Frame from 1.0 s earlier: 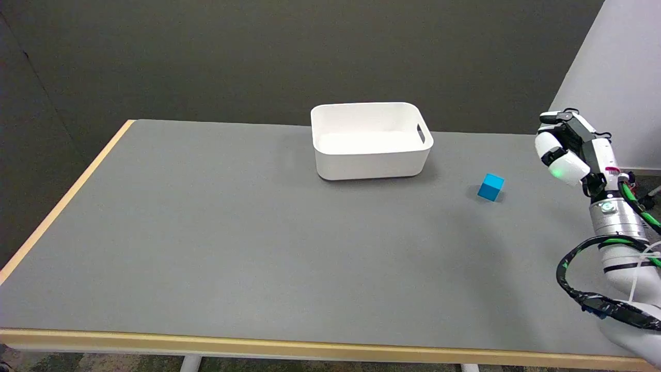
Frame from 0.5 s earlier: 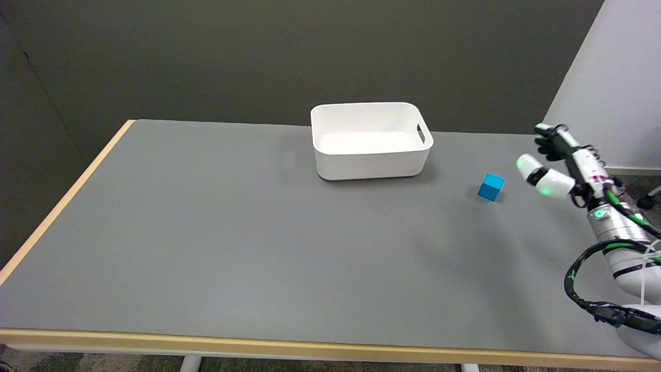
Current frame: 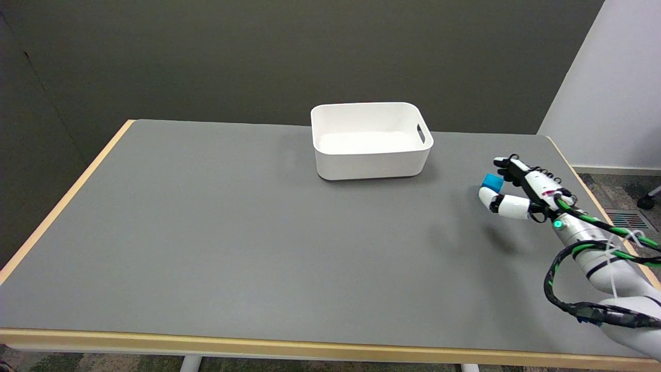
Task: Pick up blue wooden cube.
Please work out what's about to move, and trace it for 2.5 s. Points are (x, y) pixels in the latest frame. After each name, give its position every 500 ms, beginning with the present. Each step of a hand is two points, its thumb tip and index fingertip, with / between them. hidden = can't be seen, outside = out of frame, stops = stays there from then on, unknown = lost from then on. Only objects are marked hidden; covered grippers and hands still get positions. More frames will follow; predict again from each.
blue wooden cube: (492, 186) (498, 182) (483, 192) (487, 191) (484, 200) (484, 183)
white robot hand: (482, 191)/(496, 160) (484, 186)/(500, 157) (487, 184)/(503, 155) (471, 194)/(483, 167) (469, 207)/(473, 188) (463, 191)/(475, 170)

